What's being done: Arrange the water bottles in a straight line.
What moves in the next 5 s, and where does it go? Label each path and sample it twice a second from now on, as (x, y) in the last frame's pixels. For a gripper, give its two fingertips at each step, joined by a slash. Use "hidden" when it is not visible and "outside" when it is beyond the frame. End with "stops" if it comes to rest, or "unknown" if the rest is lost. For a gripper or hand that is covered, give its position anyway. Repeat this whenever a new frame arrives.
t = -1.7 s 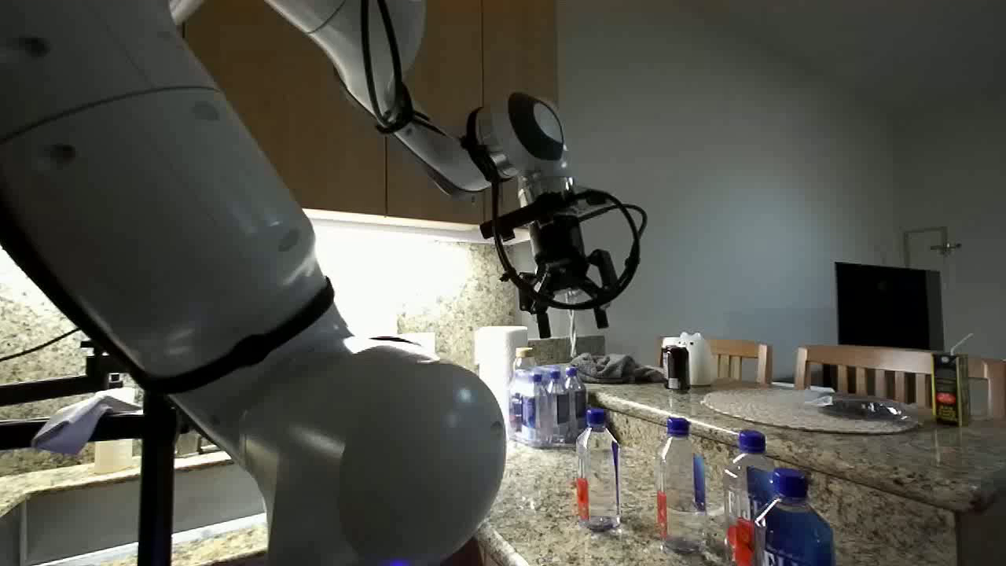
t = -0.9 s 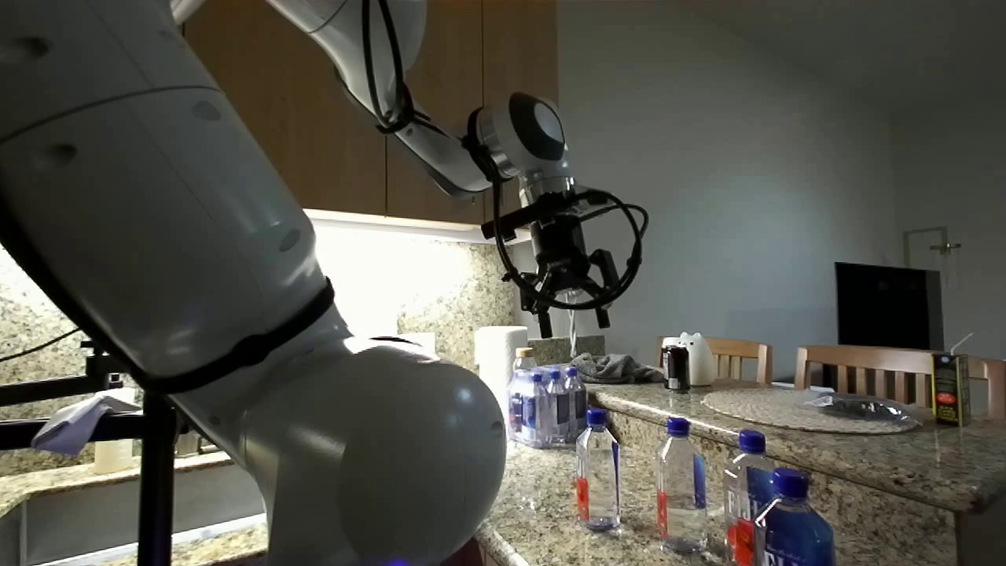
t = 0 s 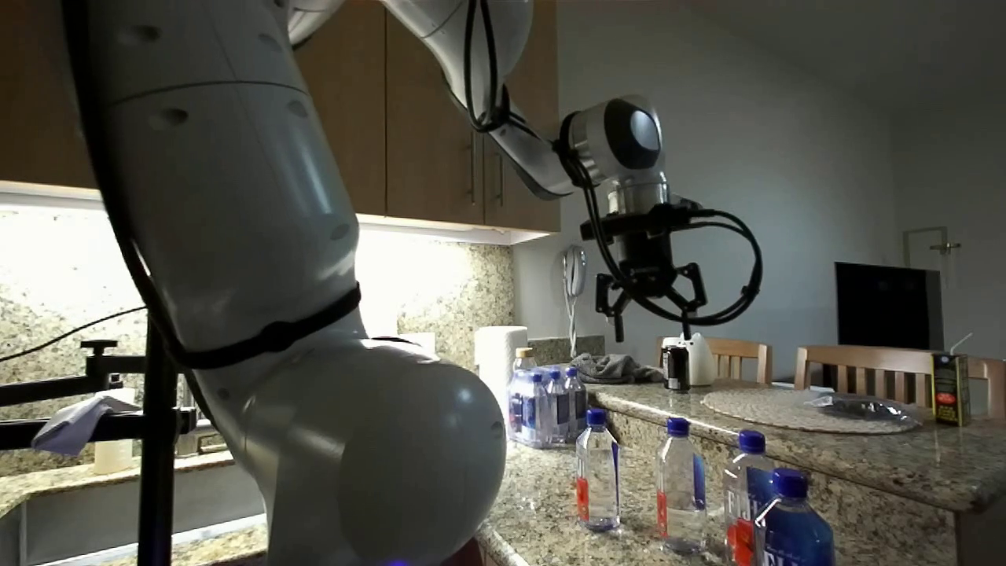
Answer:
Fiji water bottle with blue cap: (751, 506) (751, 506) (751, 506) (751, 506) (751, 506) (751, 506) (751, 506) (750, 506) (745, 504) (736, 503) (724, 504)
gripper: (686, 340)/(624, 342) (737, 350)/(674, 352) (759, 357)/(693, 357) (790, 361)/(722, 359) (799, 405)/(731, 398) (793, 441)/(724, 429) (790, 460)/(722, 446) (775, 469)/(735, 460) (764, 465)/(736, 459) (757, 456)/(728, 450) (742, 445)/(713, 441)

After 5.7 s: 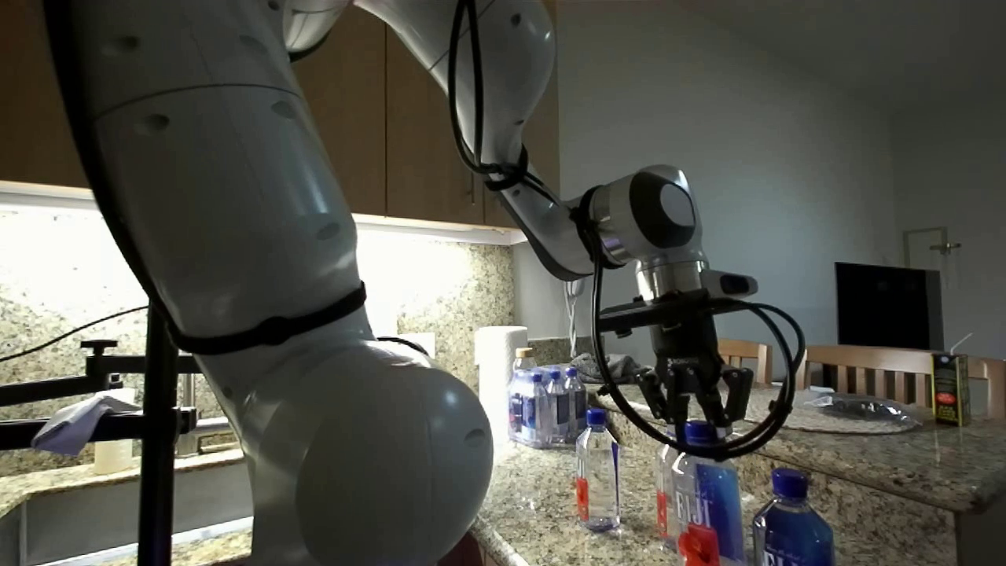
Fiji water bottle with blue cap: (707, 505) (711, 525) (712, 533) (715, 532) (726, 533) stops
gripper: (721, 460)/(691, 457) (727, 487)/(693, 483) (732, 496)/(697, 491) (731, 490)/(697, 486) (747, 494)/(712, 488) (755, 493)/(708, 486) (772, 485)/(693, 473) (762, 426)/(693, 421) (725, 379)/(672, 378) (702, 390)/(668, 387) (698, 394)/(665, 389)

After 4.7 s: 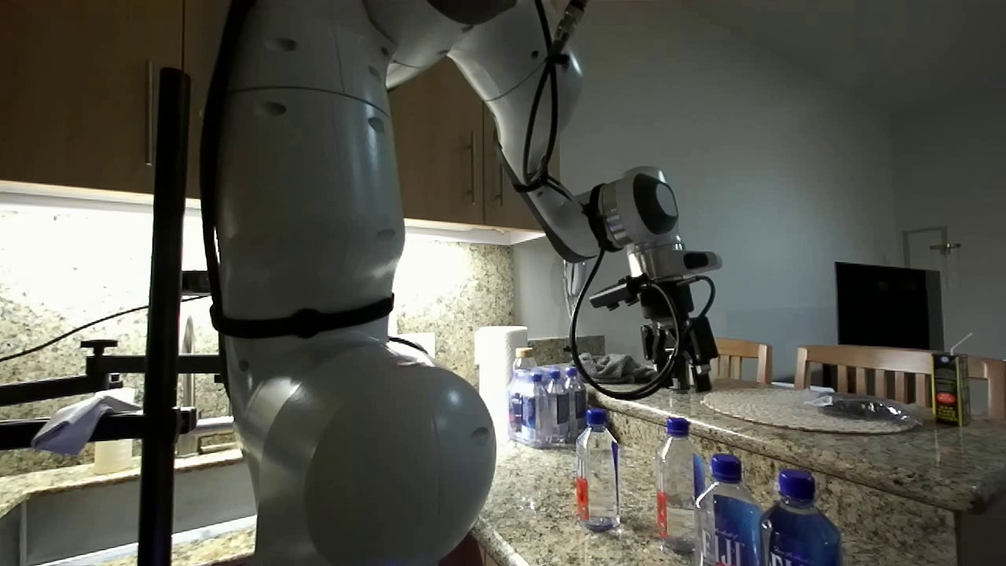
Fiji water bottle with blue cap: (681, 487) (681, 487) (681, 487) (681, 487) (680, 487) (677, 482) (676, 472) (667, 447) (672, 447) (689, 452) (697, 450)
gripper: (703, 391)/(670, 388) (690, 398)/(659, 392) (687, 411)/(665, 399) (691, 427)/(670, 411) (687, 437)/(673, 425) (681, 438)/(673, 432) (682, 430)/(669, 424) (672, 399)/(654, 394) (683, 393)/(660, 390) (701, 401)/(676, 400) (706, 398)/(681, 397)

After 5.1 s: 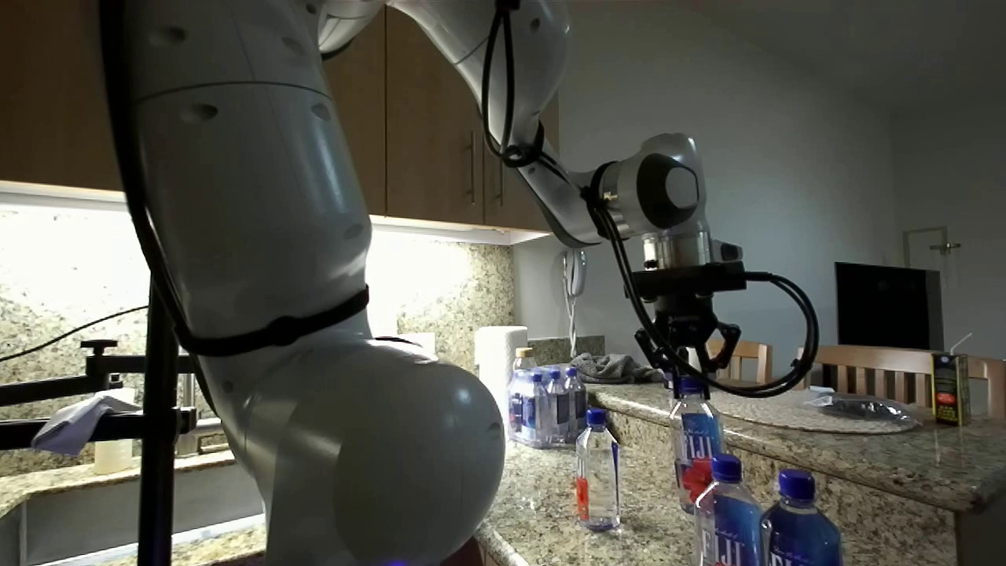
Fiji water bottle with blue cap: (698, 450) (683, 463) (665, 480) (665, 487) (665, 495) (662, 504) (660, 512) (661, 516) (665, 516) stops
gripper: (706, 398)/(681, 398) (694, 412)/(670, 410) (676, 426)/(652, 424) (672, 434)/(647, 430) (677, 441)/(652, 437) (672, 453)/(647, 448) (671, 459)/(646, 454) (677, 462)/(651, 457) stops

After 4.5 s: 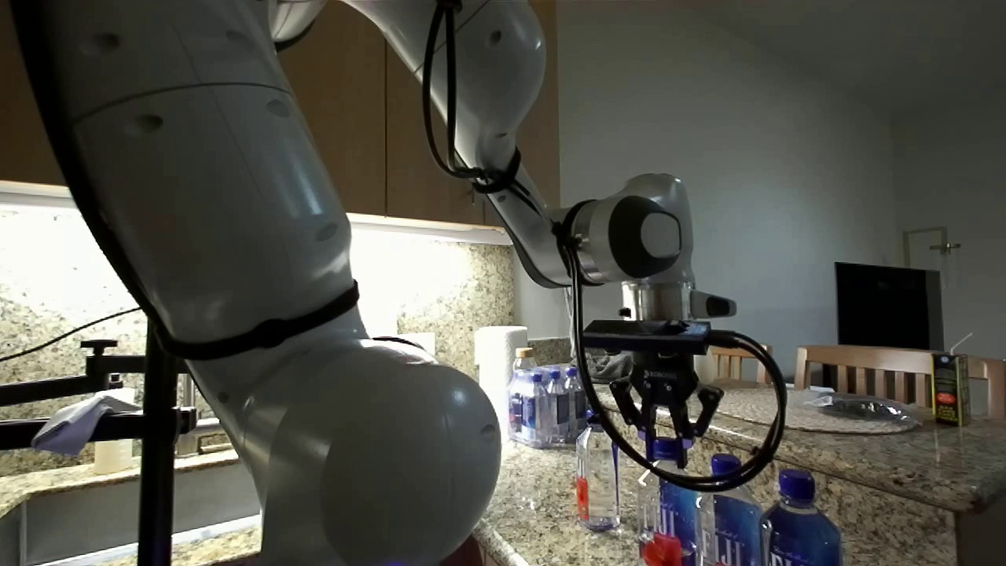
gripper: (681, 466)/(655, 461) (682, 467)/(657, 462) (683, 467)/(657, 461) (699, 465)/(642, 454) (694, 424)/(631, 417) (643, 390)/(601, 383) (624, 403)/(600, 395) (601, 426)/(585, 419) (601, 429)/(586, 421) (604, 428)/(596, 423) (605, 425)/(600, 422)

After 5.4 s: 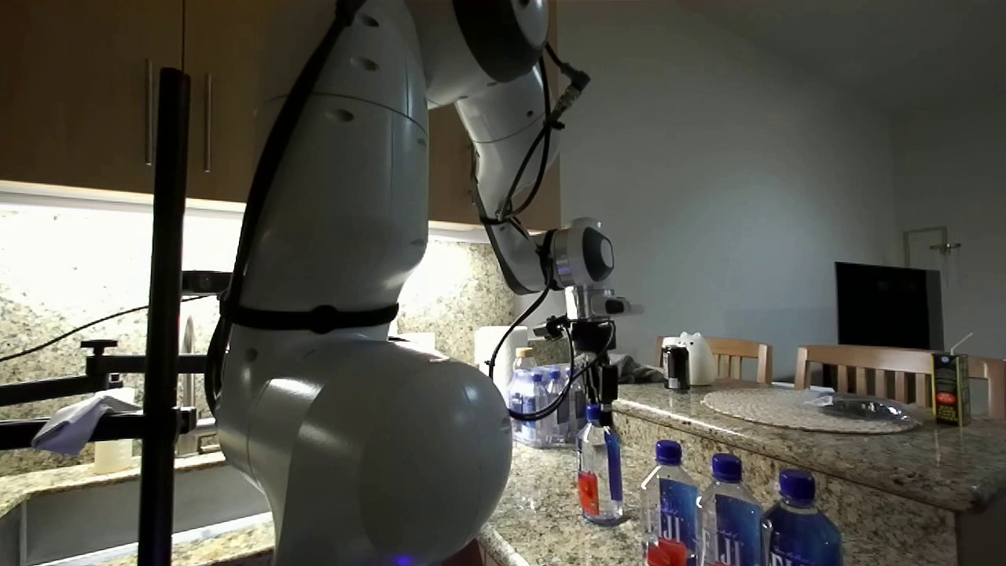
Fiji water bottle with blue cap: (599, 467) (599, 467) (597, 465) (600, 457) (600, 449) (586, 448) (586, 446) (582, 464) (582, 483) (591, 495) (607, 503)
gripper: (606, 425)/(599, 421) (605, 426)/(596, 421) (602, 425)/(596, 422) (604, 420)/(595, 416) (609, 410)/(597, 406) (593, 408)/(579, 404) (591, 402)/(577, 399) (590, 421)/(576, 416) (596, 437)/(580, 432) (603, 447)/(588, 442) (622, 453)/(606, 447)

